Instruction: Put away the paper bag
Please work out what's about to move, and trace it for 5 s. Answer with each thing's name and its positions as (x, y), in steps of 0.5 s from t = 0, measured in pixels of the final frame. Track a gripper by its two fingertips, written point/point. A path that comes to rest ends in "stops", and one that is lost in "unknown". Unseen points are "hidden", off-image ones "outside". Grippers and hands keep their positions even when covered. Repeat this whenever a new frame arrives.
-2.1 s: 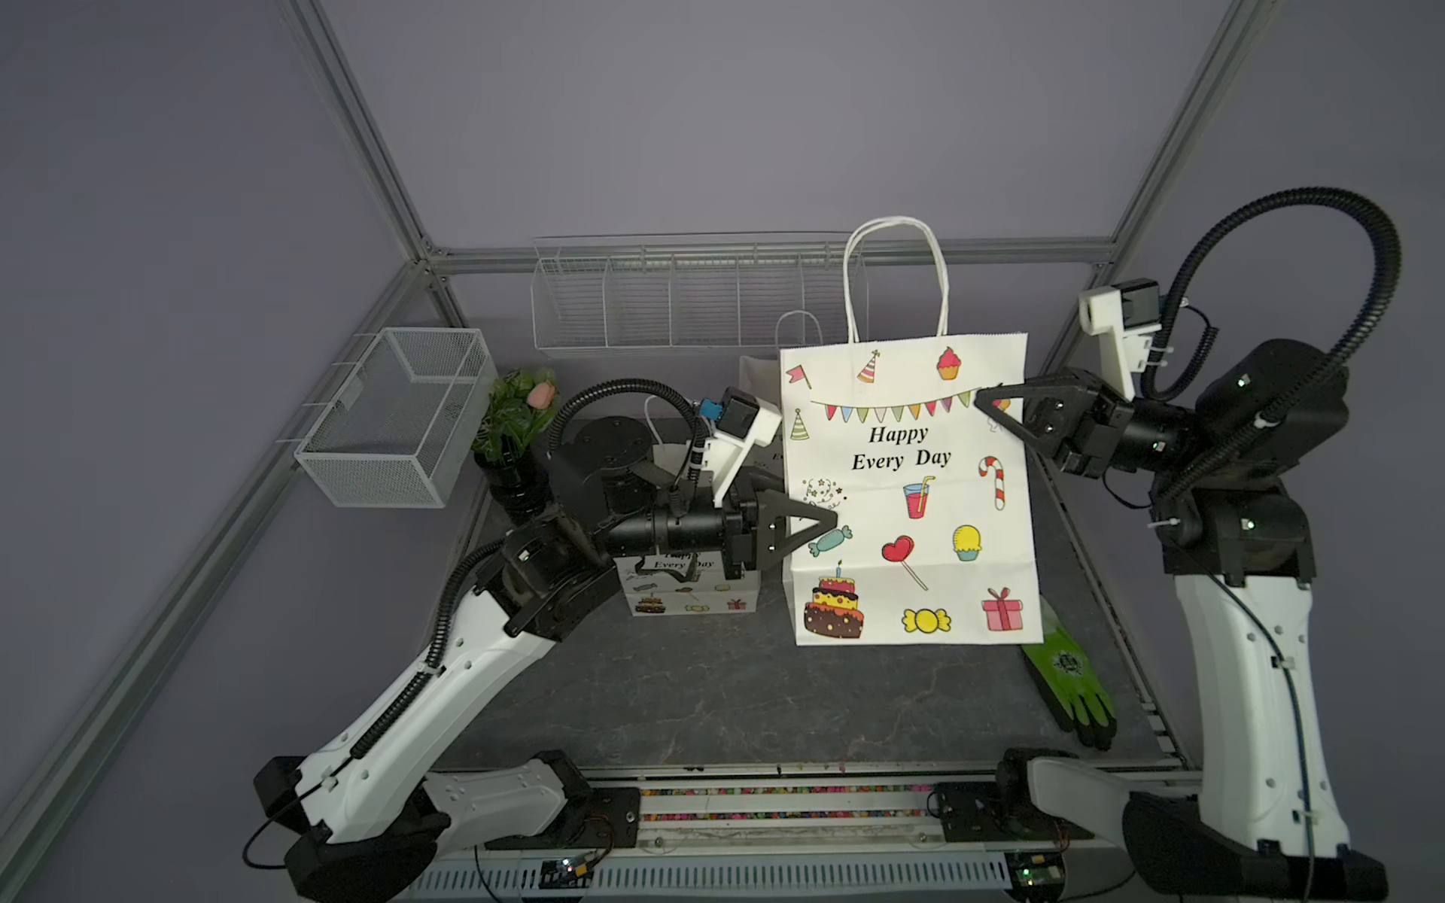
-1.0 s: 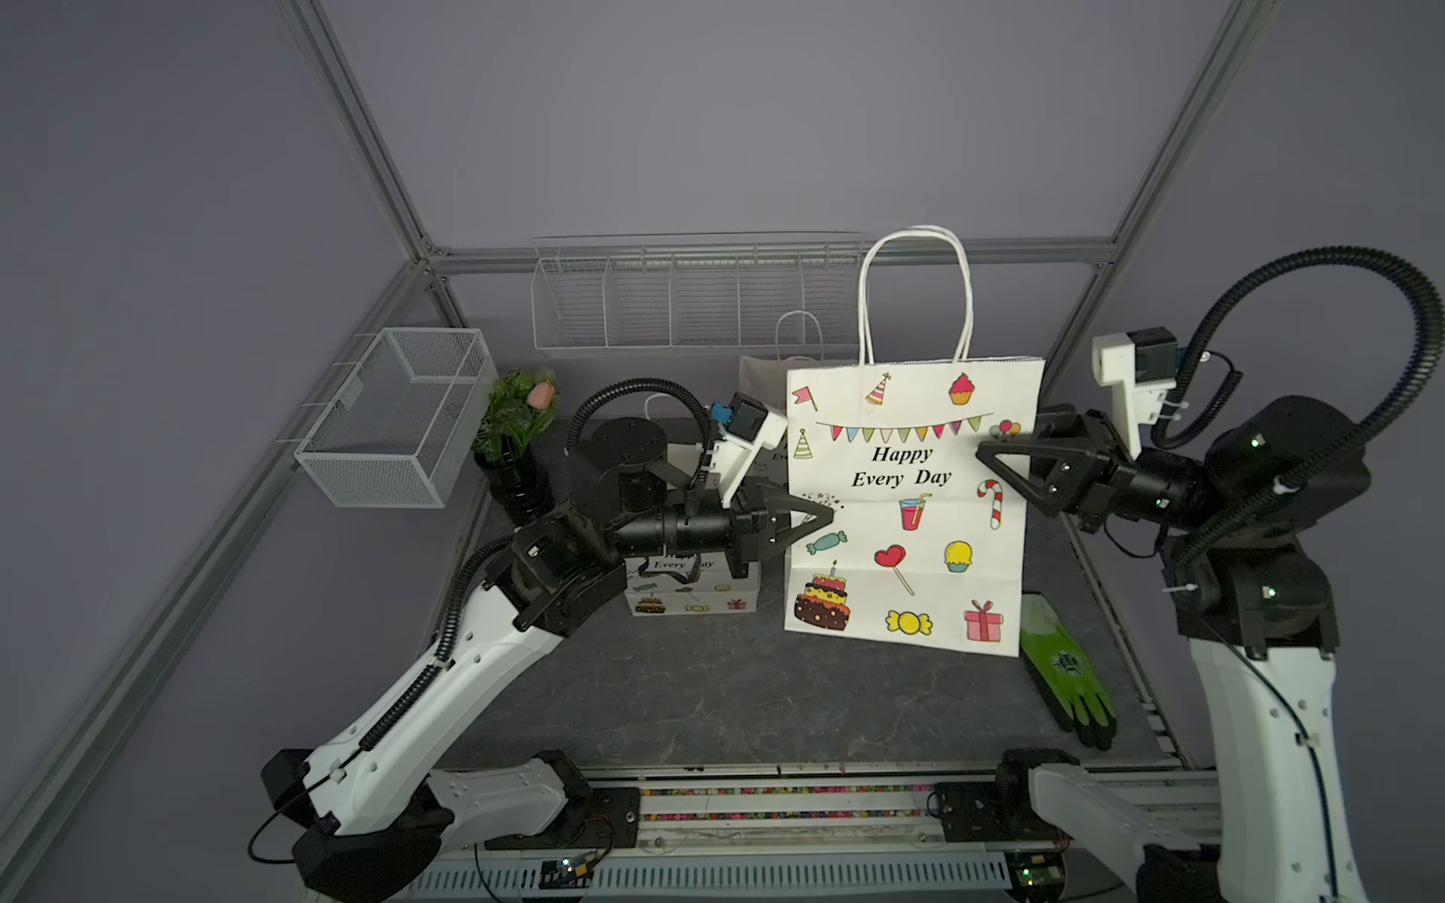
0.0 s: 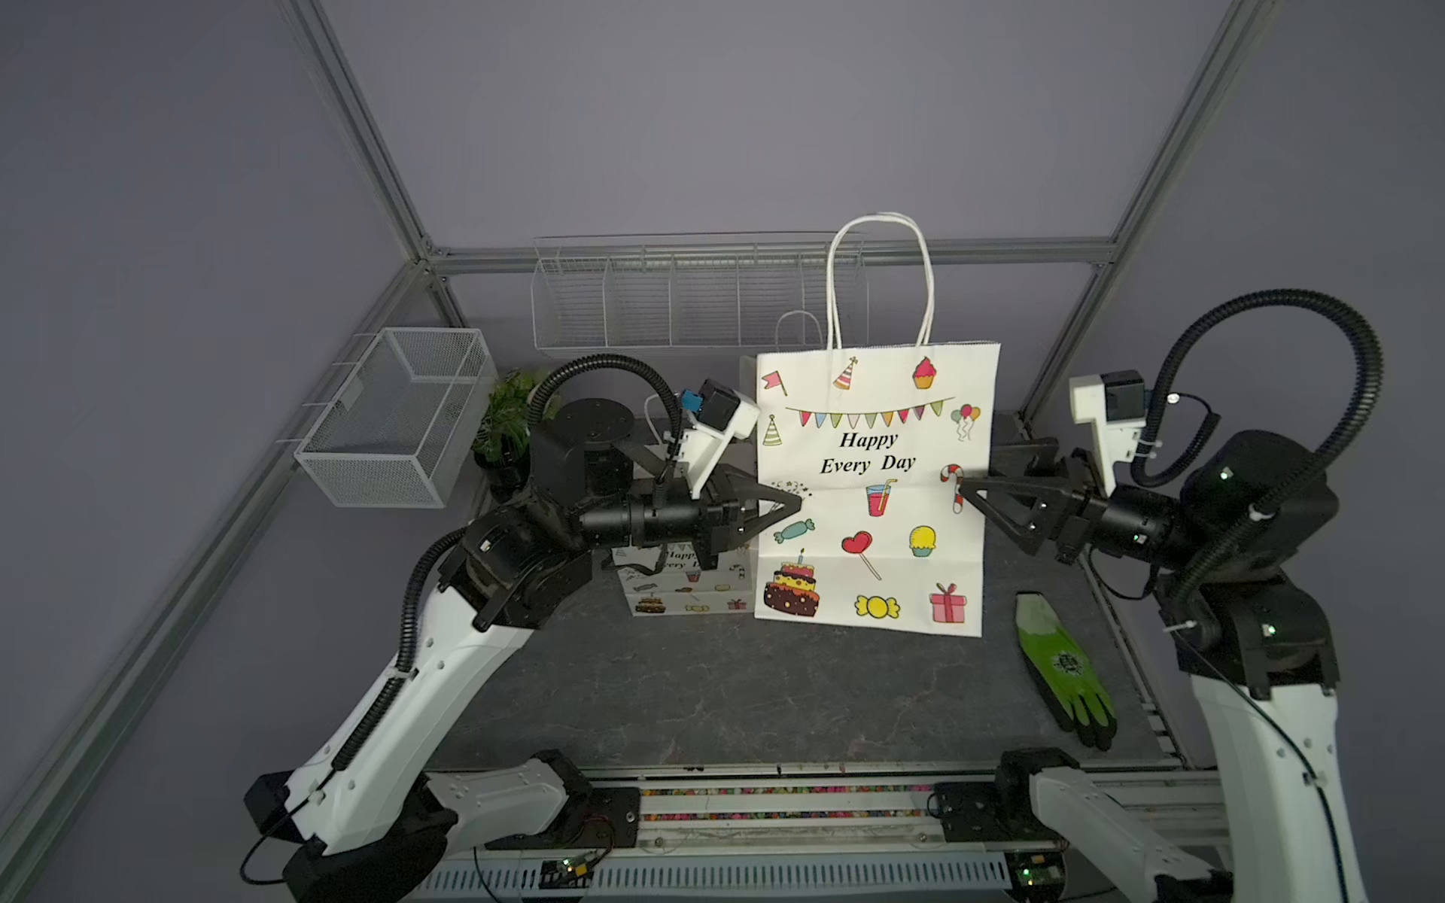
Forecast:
white printed paper gift bag: (874, 483) (869, 485) (872, 492) (874, 499) (879, 483) (874, 467) (881, 431) (881, 465) (874, 445) (865, 409) (863, 414)
robot's left gripper: (799, 502)/(799, 502) (792, 504)/(792, 504) (803, 519)/(803, 520) (795, 503)/(795, 504) (798, 488)/(802, 503) (736, 445)/(773, 488) (742, 464)/(771, 504) (772, 457)/(781, 488) (805, 495)/(807, 517) (788, 438)/(798, 456) (795, 451)/(800, 465)
robot's right gripper: (962, 484)/(967, 455) (942, 502)/(945, 480) (933, 510)/(931, 473) (946, 509)/(942, 492) (942, 494)/(942, 493) (929, 480)/(929, 479) (941, 450)/(941, 449) (946, 479)/(945, 477) (934, 459)/(933, 457) (924, 426)/(923, 425) (918, 433)/(917, 432)

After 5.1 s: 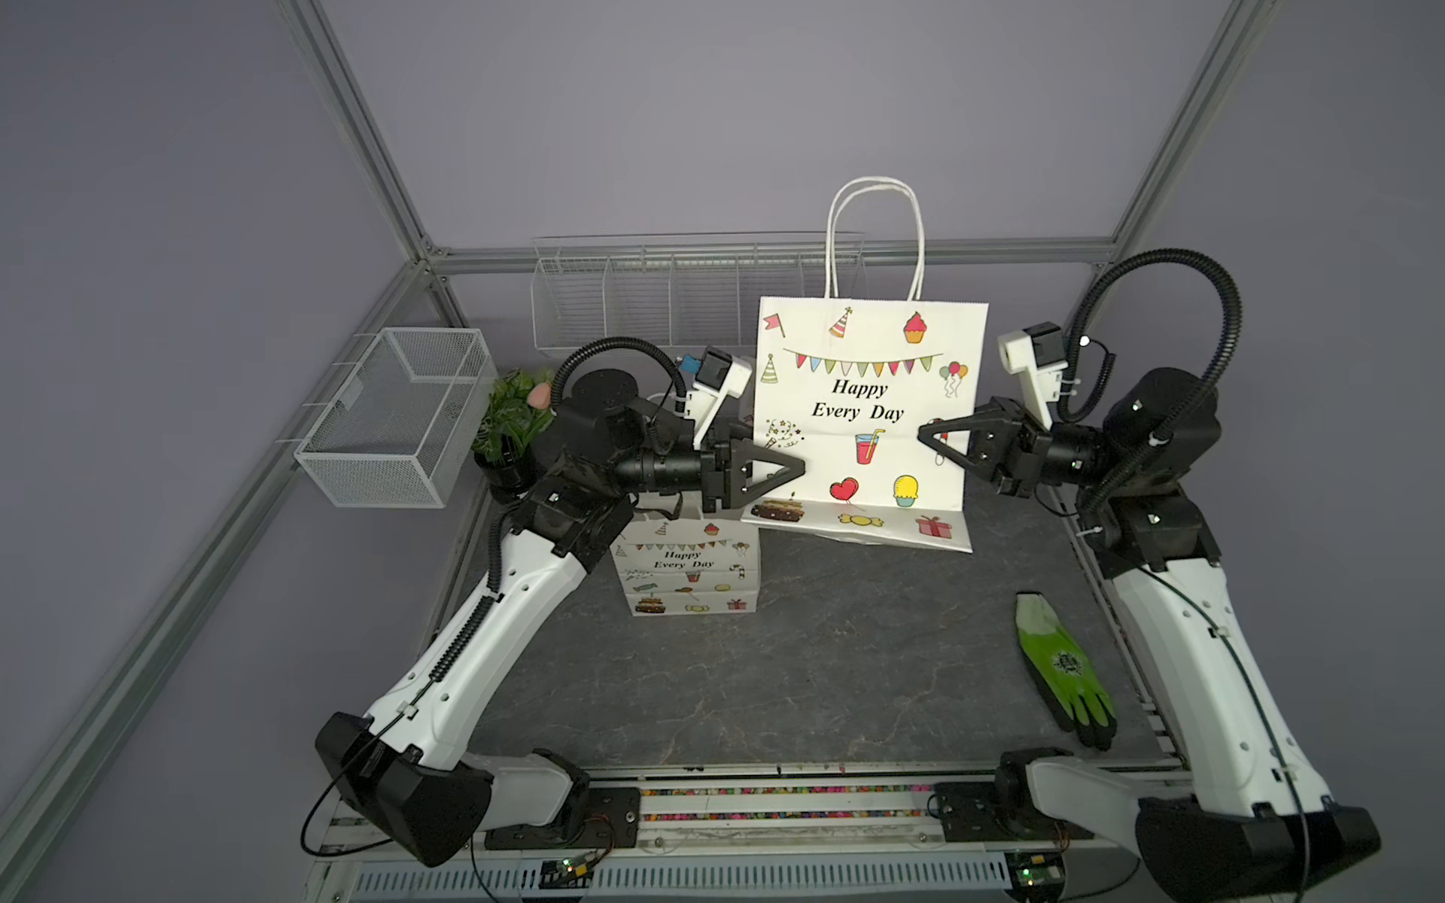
robot's left gripper: (798, 454)/(802, 469) (795, 468)/(795, 468) (786, 464)/(786, 464) (785, 461)/(788, 471) (749, 454)/(772, 509) (748, 462)/(776, 510) (754, 448)/(780, 491) (767, 464)/(773, 479) stops
robot's right gripper: (921, 433)/(920, 432) (923, 449)/(918, 434) (905, 477)/(898, 460) (900, 475)/(900, 473) (916, 457)/(915, 456) (925, 449)/(925, 448) (906, 465)/(905, 464) (896, 473)/(895, 472) (908, 493)/(891, 453) (949, 534)/(926, 463) (898, 506)/(882, 462)

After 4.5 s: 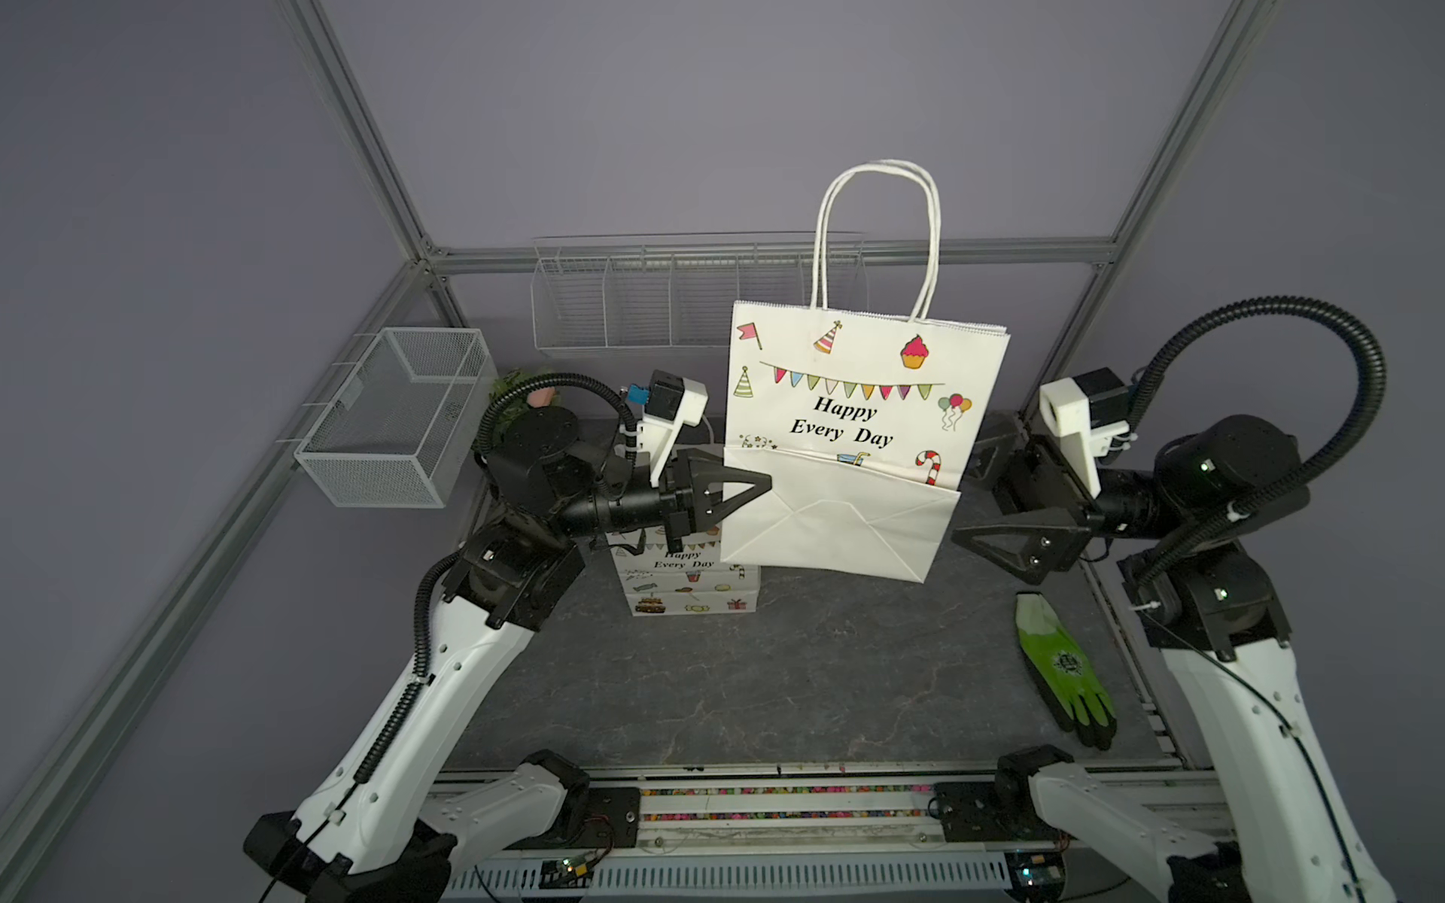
white printed paper gift bag: (853, 433) (848, 426) (842, 418) (855, 441) (895, 512) (928, 562) (925, 579) (906, 592) (921, 600) (935, 600) (935, 600)
robot's left gripper: (768, 480)/(768, 480) (768, 473)/(769, 473) (770, 470)/(770, 470) (732, 444)/(760, 471) (644, 450)/(683, 470) (615, 450)/(658, 468) (629, 469)/(693, 482) (597, 459)/(665, 465) (595, 460)/(664, 465) (593, 460)/(661, 465) (563, 471)/(635, 468)
robot's right gripper: (949, 534)/(926, 463) (898, 506)/(882, 462) (886, 472)/(886, 470) (888, 469)/(889, 468) (917, 527)/(918, 527) (957, 577)/(959, 577) (935, 571)/(936, 571) (928, 591)/(930, 592) (952, 605)/(964, 608) (977, 591)/(1007, 602) (961, 522)/(1009, 524)

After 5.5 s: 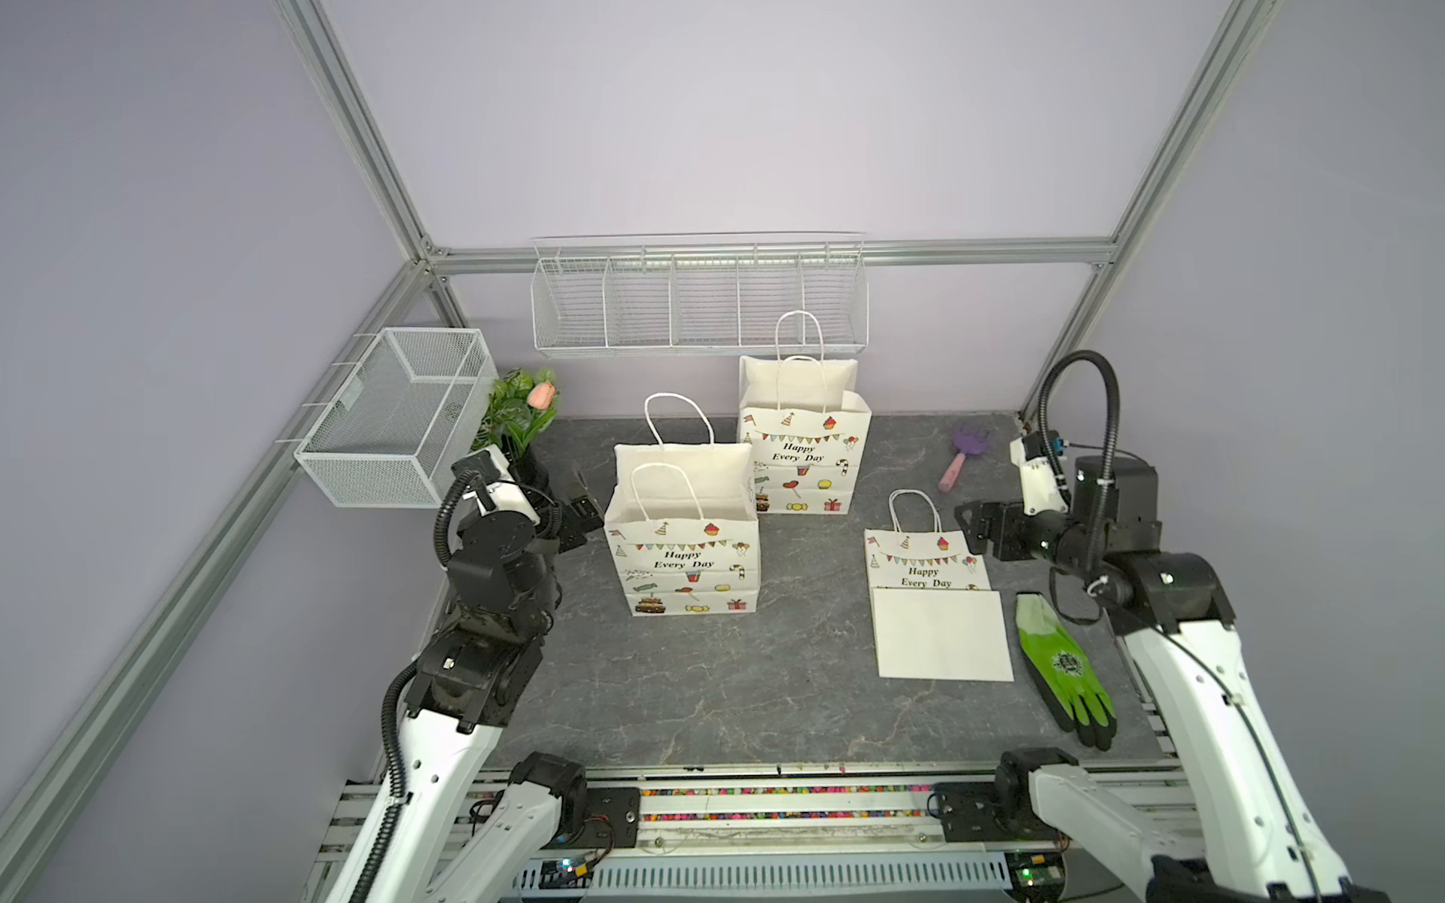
white printed paper gift bag: (684, 526) (684, 526) (684, 526) (684, 526) (682, 526) (683, 527) (736, 546) (861, 614) (867, 610) (854, 612) (892, 641)
robot's left gripper: (506, 492)/(576, 467) (504, 518)/(569, 488) (516, 559)/(574, 526) (549, 572)/(602, 547) (567, 564)/(618, 543) (569, 561)/(619, 541) (567, 533)/(621, 520) (620, 504)/(665, 509) (662, 504)/(690, 505) (687, 512)/(720, 514) (727, 551)/(758, 554)
robot's right gripper: (957, 508)/(1016, 507) (871, 502)/(906, 488) (789, 561)/(813, 537) (762, 571)/(785, 545) (725, 542)/(750, 515) (734, 528)/(735, 527) (764, 508)/(765, 507) (851, 510)/(852, 508) (888, 469)/(890, 468) (871, 467)/(894, 452) (857, 562)/(902, 535)

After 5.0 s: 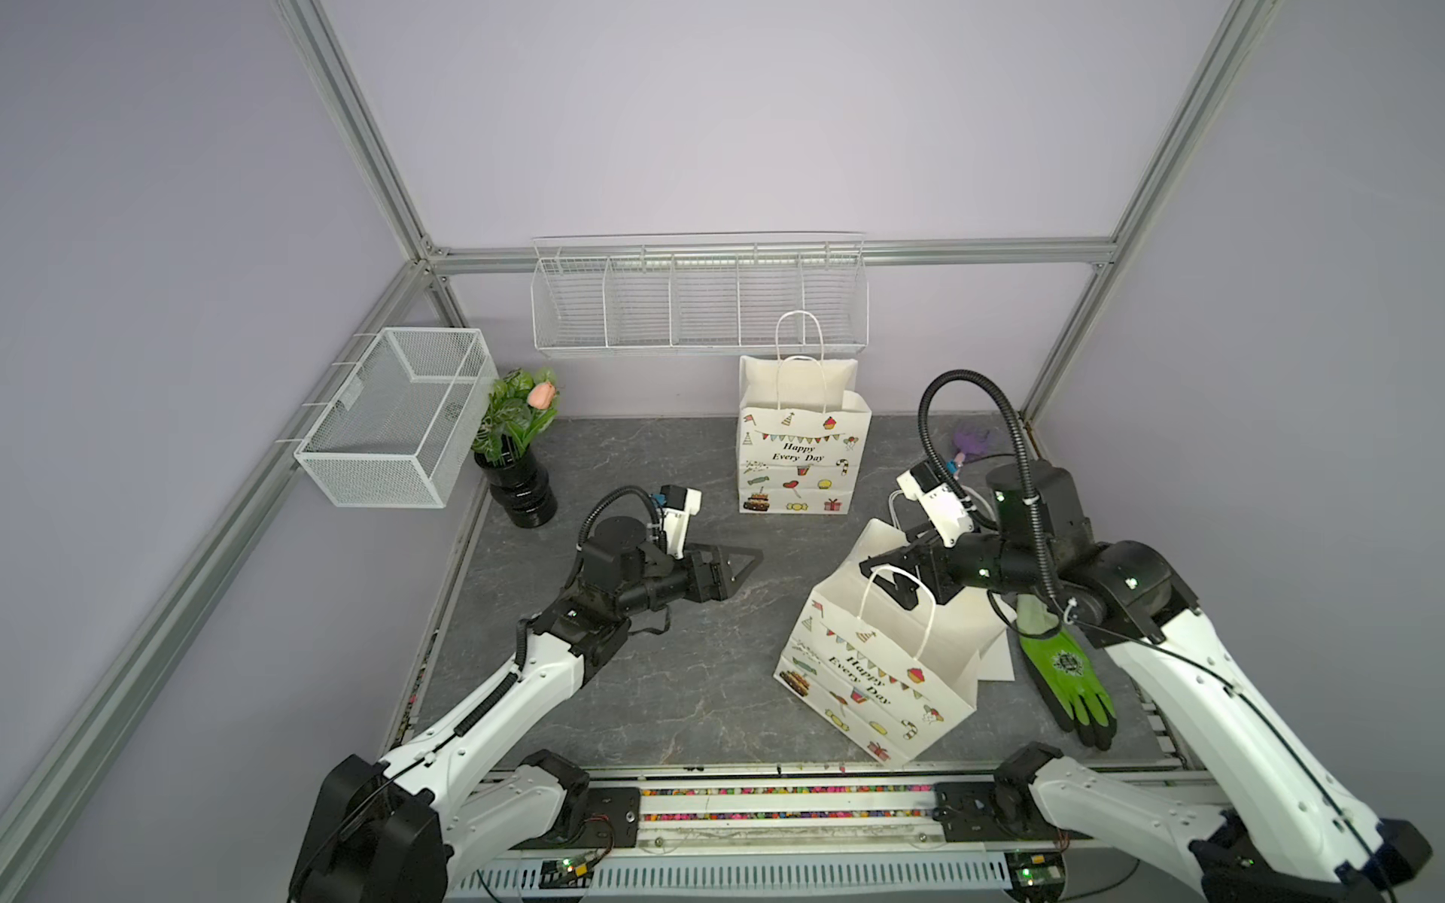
white printed paper gift bag: (892, 641) (890, 643) (895, 636) (900, 628) (909, 628) (914, 627) (900, 621) (874, 604) (852, 579) (828, 563) (804, 561)
robot's left gripper: (727, 551)/(758, 554) (757, 579)/(784, 602) (783, 596)/(812, 645) (817, 592)/(836, 627) (838, 610)/(847, 631) (846, 615)/(846, 616) (829, 593)/(829, 593) (803, 563)/(803, 563) (776, 537)/(776, 537) (741, 527)/(741, 527) (716, 532)/(717, 533)
robot's right gripper: (857, 562)/(902, 535) (861, 550)/(904, 522) (857, 541)/(899, 513) (850, 541)/(890, 514) (848, 541)/(888, 514) (851, 544)/(886, 518) (869, 542)/(907, 513) (872, 554)/(900, 517) (909, 562)/(946, 524) (894, 619)/(929, 593) (868, 602)/(899, 592)

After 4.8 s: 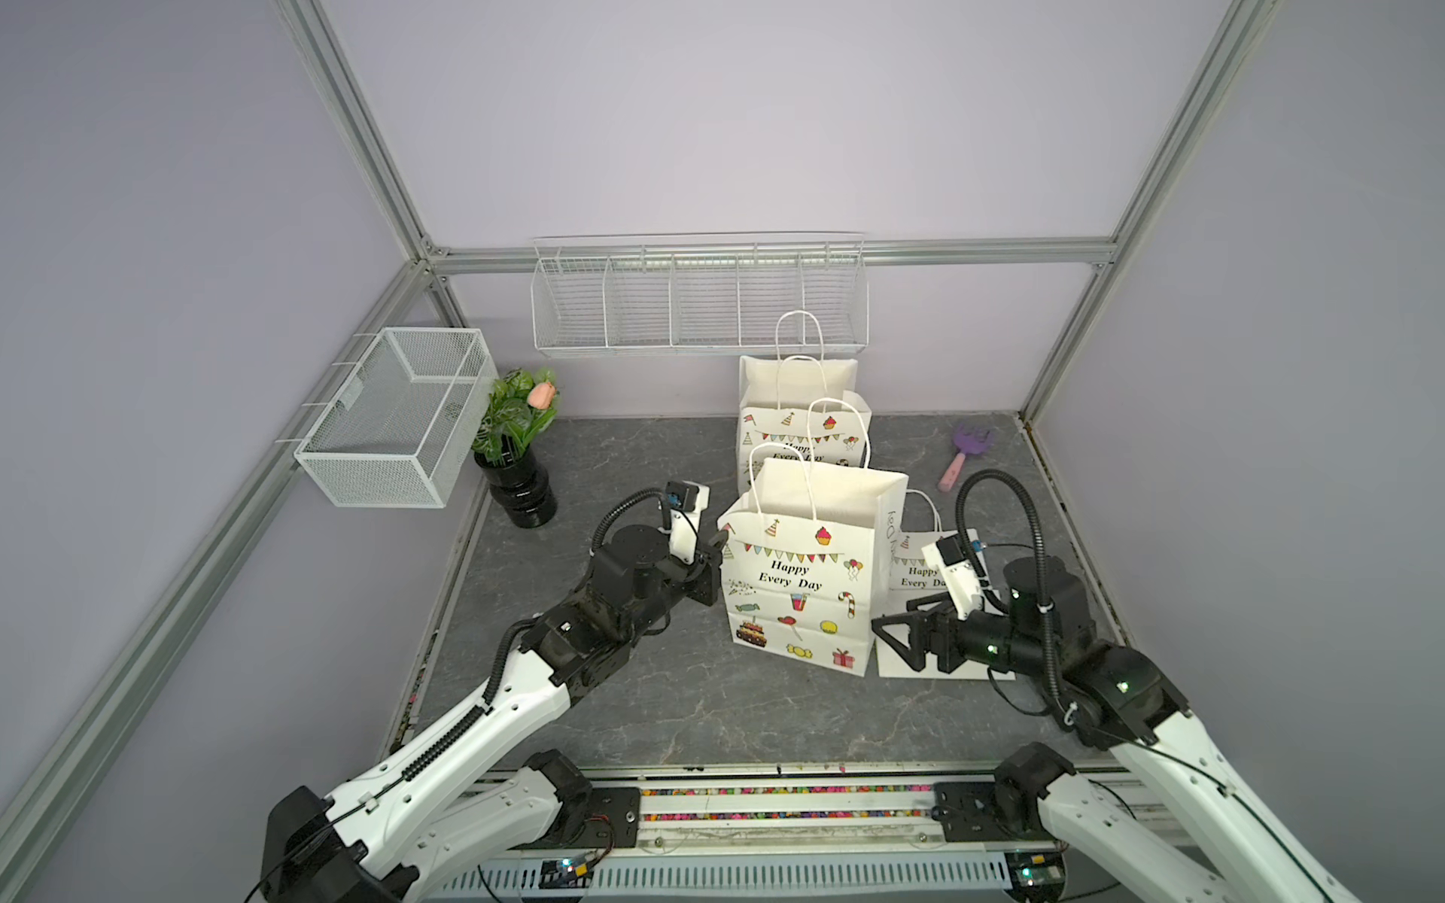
white printed paper gift bag: (811, 560) (798, 561) (793, 557) (791, 555) (792, 553) (789, 544) (786, 543) (787, 543) (789, 537) (791, 528) (792, 525)
robot's right gripper: (868, 620)/(902, 604) (865, 591)/(888, 587) (866, 613)/(876, 614) (871, 612)/(872, 612) (849, 601)/(850, 601) (836, 586)/(837, 586) (835, 573)/(846, 575) (851, 581)/(884, 564) (840, 567)/(874, 550) (824, 535)/(858, 515) (822, 534)/(843, 518)

